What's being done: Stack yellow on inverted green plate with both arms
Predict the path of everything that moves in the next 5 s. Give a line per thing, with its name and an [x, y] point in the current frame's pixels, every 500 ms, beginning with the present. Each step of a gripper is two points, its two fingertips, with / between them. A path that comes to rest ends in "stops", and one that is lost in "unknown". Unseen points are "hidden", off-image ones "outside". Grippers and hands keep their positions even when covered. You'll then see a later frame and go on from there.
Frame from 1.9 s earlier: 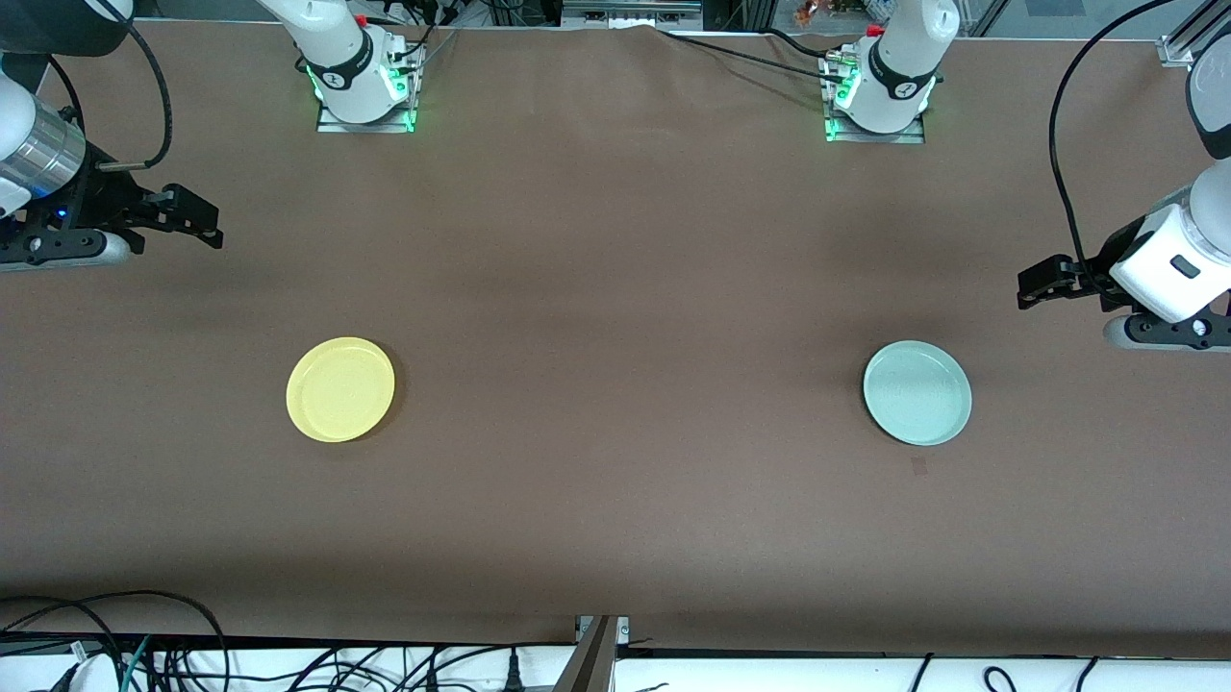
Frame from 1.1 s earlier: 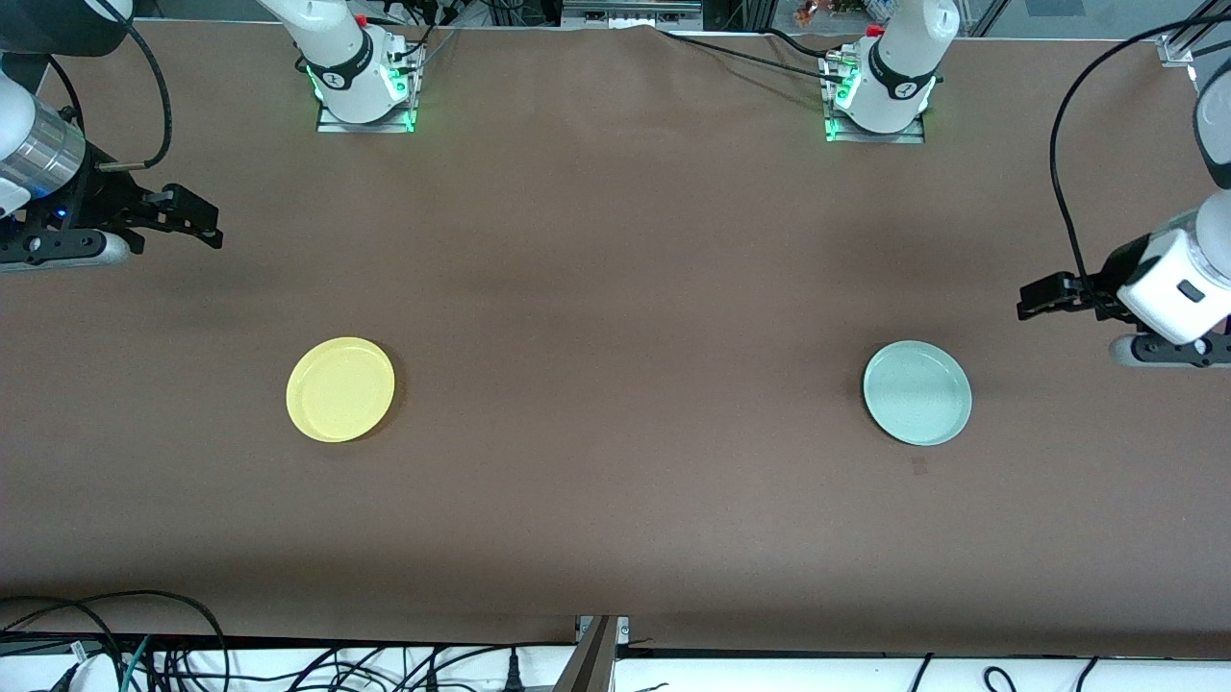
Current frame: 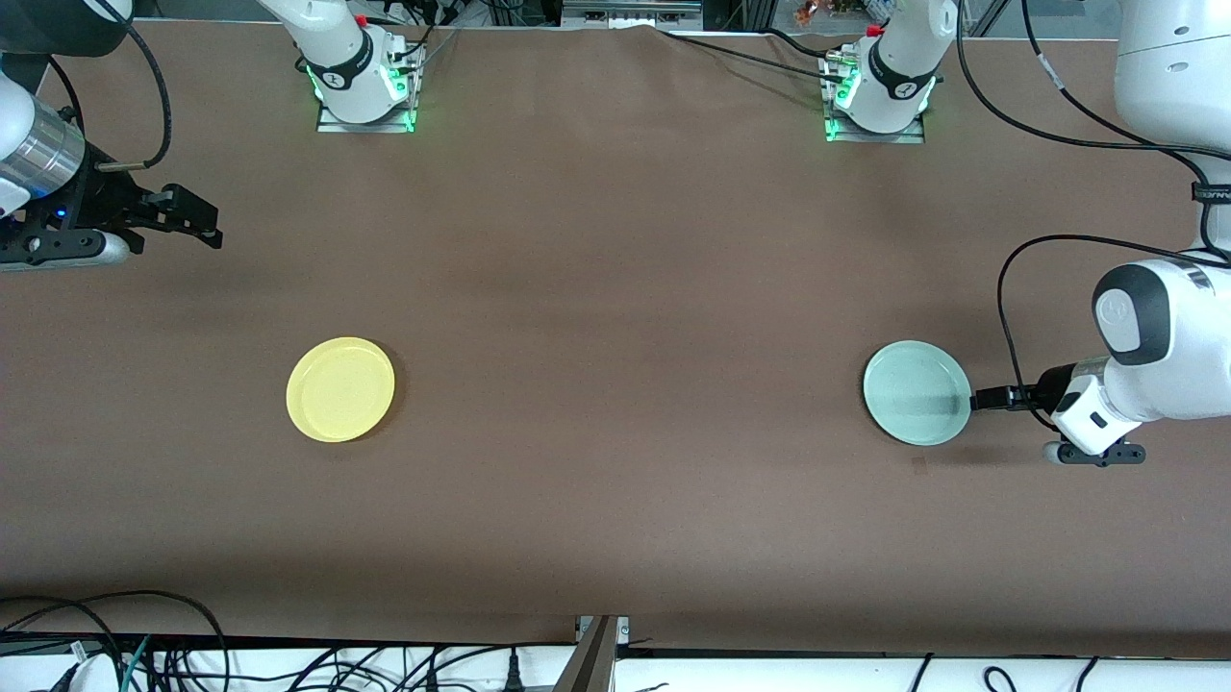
green plate: [917, 392] [917, 392] [917, 392] [917, 392] [916, 392] [912, 402] [863, 424] [795, 440] [728, 445] [683, 424] [675, 409]
robot's left gripper: [972, 404]/[1022, 404] [966, 399]/[1012, 400] [954, 400]/[999, 403] [948, 397]/[982, 402] [962, 400]/[963, 400] [964, 408]/[965, 408] [924, 438]/[925, 438] [852, 448]/[853, 449] [770, 446]/[772, 447] [704, 415]/[705, 415] [685, 392]/[685, 392]

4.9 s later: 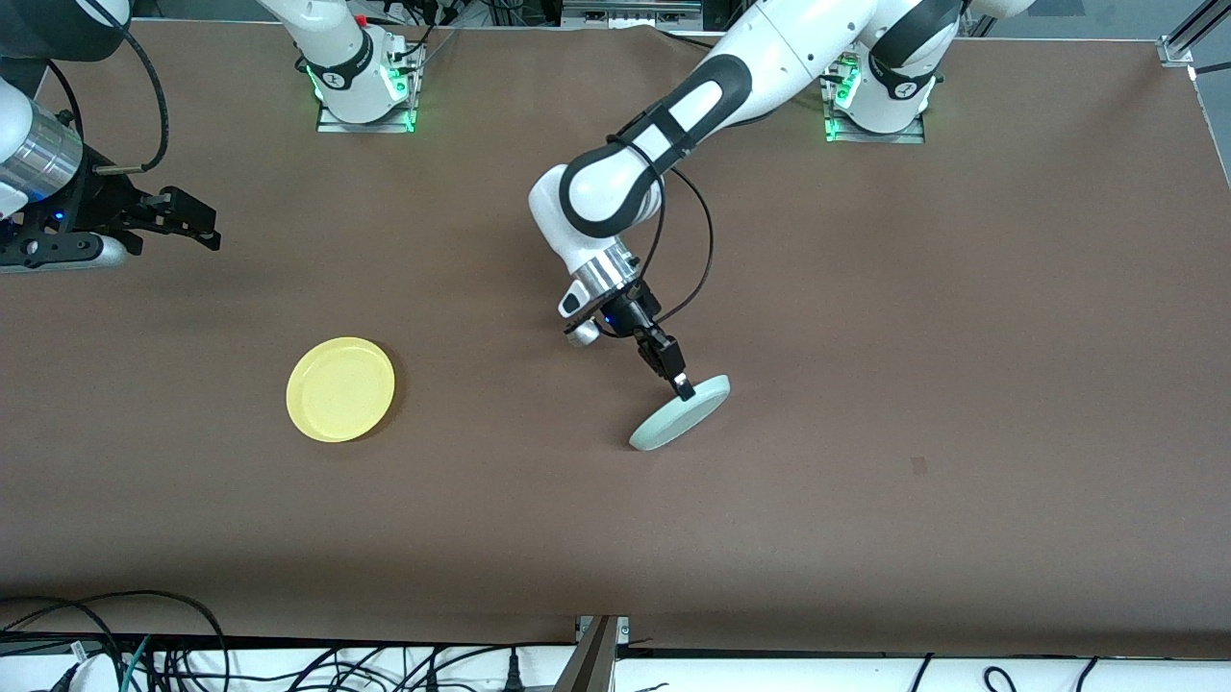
green plate: [679, 413] [659, 394] [643, 382] [656, 389] [665, 396] stops
yellow plate: [340, 388] [340, 388] [340, 388] [340, 388] [340, 388] [340, 388] [352, 389] [419, 385] [558, 369] [645, 374] [668, 384]
robot's left gripper: [691, 398]/[691, 398] [655, 365]/[656, 365] [624, 335]/[624, 336] [584, 320]/[593, 321] [574, 334]/[622, 331] [660, 362]/[725, 355] [875, 356]/[947, 352] [991, 330]/[1067, 329] [1037, 300]/[1115, 299] stops
robot's right gripper: [143, 248]/[214, 244] [143, 248]/[214, 244] [137, 249]/[206, 247] [173, 300]/[234, 301] [241, 355]/[292, 357] [276, 375]/[299, 378] [297, 382]/[298, 382] [351, 372]/[352, 372] [517, 336]/[518, 337] [609, 344]/[610, 345] [626, 352]/[628, 353]

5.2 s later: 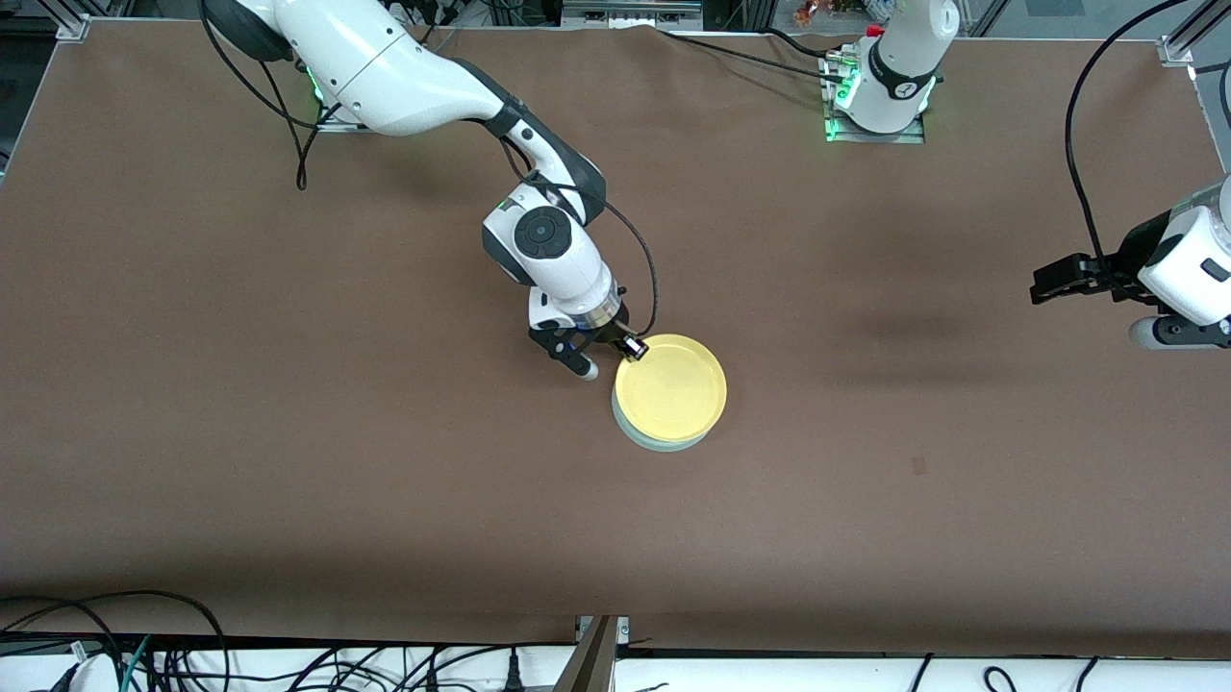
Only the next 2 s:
robot's right gripper: [626, 353]/[632, 357] [584, 347]/[622, 370] [491, 335]/[547, 354] [336, 340]/[402, 346] [161, 294]/[234, 296]

